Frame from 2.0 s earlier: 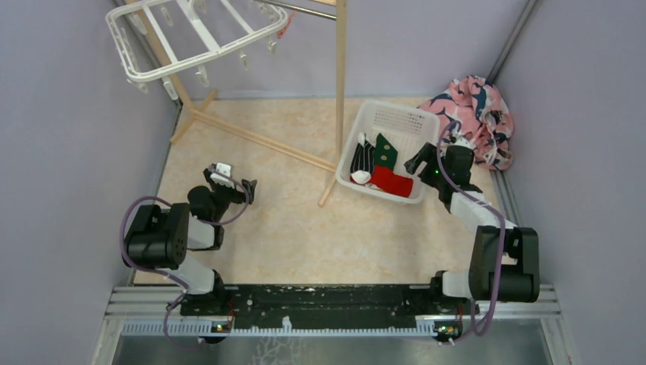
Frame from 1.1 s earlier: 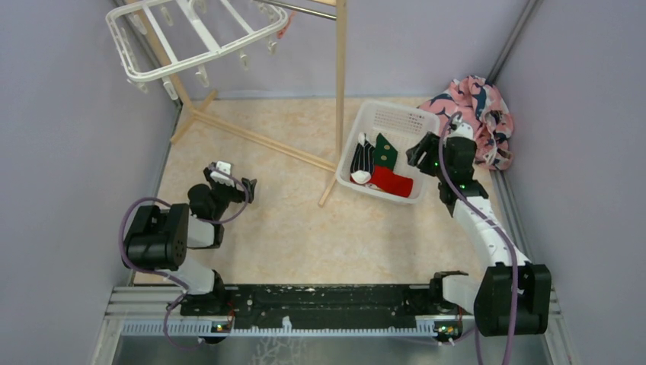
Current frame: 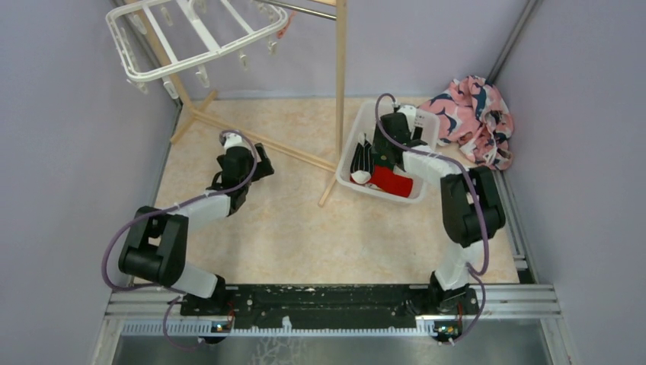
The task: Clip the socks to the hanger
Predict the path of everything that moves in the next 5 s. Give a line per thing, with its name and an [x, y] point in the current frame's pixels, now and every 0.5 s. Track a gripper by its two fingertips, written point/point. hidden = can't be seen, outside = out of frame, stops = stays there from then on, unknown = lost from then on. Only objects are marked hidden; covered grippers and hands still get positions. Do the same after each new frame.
white plastic basket: [389, 151] [395, 155] [402, 159] [409, 163] stops
wooden hanging rack: [248, 97] [248, 97] [248, 97] [249, 96] [250, 95] [253, 87] [255, 80] stops
white clip hanger: [193, 33] [193, 33] [193, 33] [193, 33] [194, 33] [203, 27] [211, 19] stops
green sock with yellow cuff: [385, 159] [391, 163] [398, 167] [403, 171] stops
red sock: [388, 181] [396, 185] [405, 189] [413, 193] [417, 195] stops
black and white striped sock: [362, 160] [369, 166] [377, 172] [384, 177] [388, 180] stops
left gripper: [259, 143]/[273, 171] [273, 146]/[287, 171] [286, 147]/[300, 170] [299, 145]/[313, 167] [310, 133]/[323, 157] [321, 117]/[335, 141] [322, 113]/[336, 134] [299, 117]/[317, 137] [259, 118]/[274, 138] [232, 96]/[244, 115] [199, 108]/[210, 126]
right gripper: [380, 164]/[376, 150] [393, 173]/[389, 160] [413, 182]/[407, 172] [427, 187]/[420, 177] [423, 178]/[417, 164] [421, 174]/[416, 158] [420, 176]/[415, 160] [391, 177]/[387, 159] [351, 170]/[347, 145] [329, 155]/[328, 128] [336, 156]/[336, 129]

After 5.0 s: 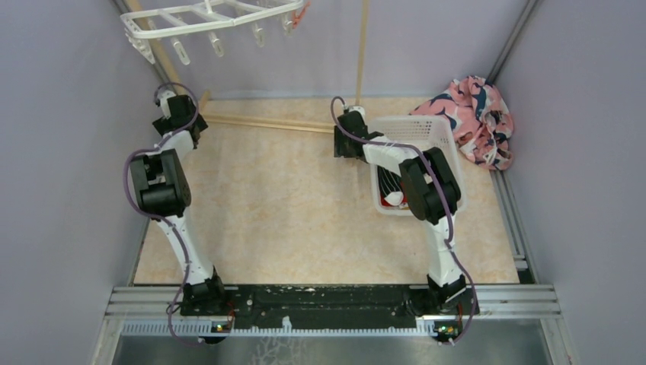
white clip hanger: [212, 18] [212, 18] [211, 20] [218, 24] [236, 30] [233, 34] [243, 38] [242, 45] [243, 45] [239, 44] [236, 42]
left gripper: [197, 109]/[208, 127] [197, 114]/[206, 131] [192, 117]/[200, 133] [204, 109]/[217, 127] [235, 84]/[251, 109] [232, 81]/[248, 104] [228, 90]/[247, 112] [229, 105]/[252, 124] [249, 128]/[277, 143] [260, 145]/[287, 156] [258, 134]/[279, 140]
right gripper: [336, 156]/[336, 129] [336, 160]/[336, 132] [333, 158]/[333, 129] [323, 147]/[323, 117] [324, 159]/[321, 128] [335, 166]/[333, 134] [345, 171]/[344, 139] [353, 171]/[351, 142] [350, 173]/[340, 152] [326, 174]/[312, 149] [329, 168]/[316, 141]

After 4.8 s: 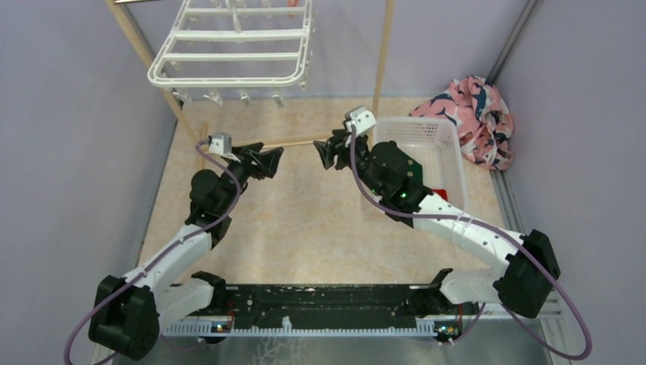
white clip hanger: [235, 42] [237, 42] [237, 42] [238, 42] [241, 44] [244, 46] [244, 46] [245, 46] [251, 46] [258, 44] [262, 44]
left gripper: [262, 144]/[284, 149] [251, 119]/[272, 127] [244, 140]/[264, 141] [240, 148]/[261, 147] [240, 149]/[261, 148] [242, 148]/[264, 148] [246, 147]/[267, 148] [249, 146]/[271, 148] [257, 130]/[278, 139] [260, 106]/[280, 125] [263, 94]/[281, 117]
right gripper: [327, 168]/[314, 142] [332, 167]/[318, 140] [289, 160]/[275, 132] [269, 150]/[257, 120] [261, 140]/[250, 112] [262, 132]/[252, 109] [273, 125]/[264, 106] [284, 118]/[276, 104] [287, 112]/[284, 102] [285, 111]/[289, 103] [283, 113]/[291, 105]

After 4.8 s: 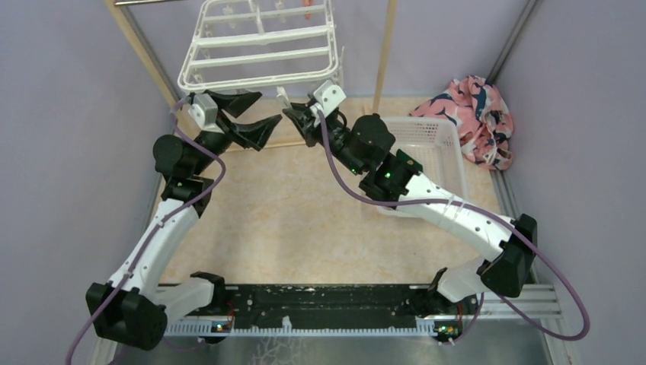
left gripper: [261, 94]/[282, 117] [265, 95]/[280, 116] [269, 96]/[278, 115] [271, 97]/[277, 115] [274, 99]/[280, 116] [277, 103]/[282, 111] [278, 99]/[282, 105] [276, 89]/[280, 95] stops
right gripper: [284, 111]/[292, 103] [283, 115]/[291, 107] [282, 118]/[289, 110] [281, 120]/[289, 112] [281, 121]/[289, 113] [281, 122]/[288, 114] [291, 137]/[290, 122] [324, 164]/[310, 136] [361, 155]/[356, 124] [380, 155]/[381, 129] [392, 166]/[393, 152]

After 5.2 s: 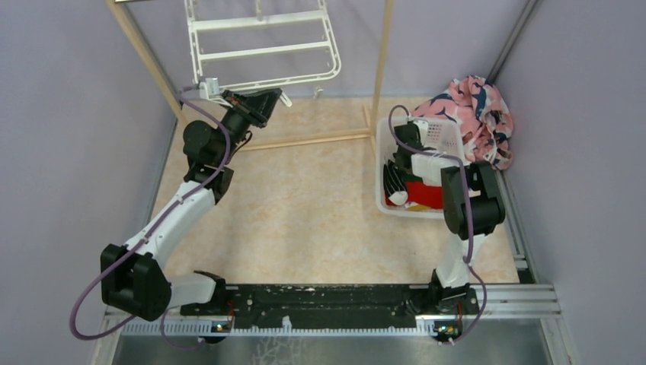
green sock with yellow cuff: [411, 176] [401, 164] [391, 151] [382, 140] [341, 151] [340, 160] [343, 161] [343, 162] [343, 163] [337, 165] [322, 167]
right gripper: [398, 167]/[397, 157] [394, 152]/[394, 144] [390, 137]/[390, 131] [383, 126]/[385, 120] [342, 135]/[344, 130] [344, 153]/[344, 129] [345, 165]/[341, 135] [340, 177]/[336, 152] [339, 185]/[335, 169] [336, 187]/[332, 179] [324, 188]/[322, 182]

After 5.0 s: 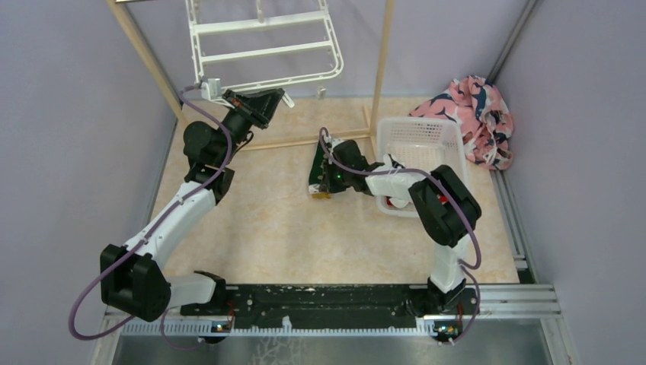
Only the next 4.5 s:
green sock with yellow cuff: [322, 168] [316, 151] [311, 134] [306, 119] stops
right gripper: [324, 190]/[322, 184] [318, 164]/[317, 157] [313, 138]/[312, 131] [307, 115]/[307, 108] [308, 115]/[308, 107] [309, 115]/[309, 107] [308, 114]/[308, 106] [305, 113]/[305, 105] stops

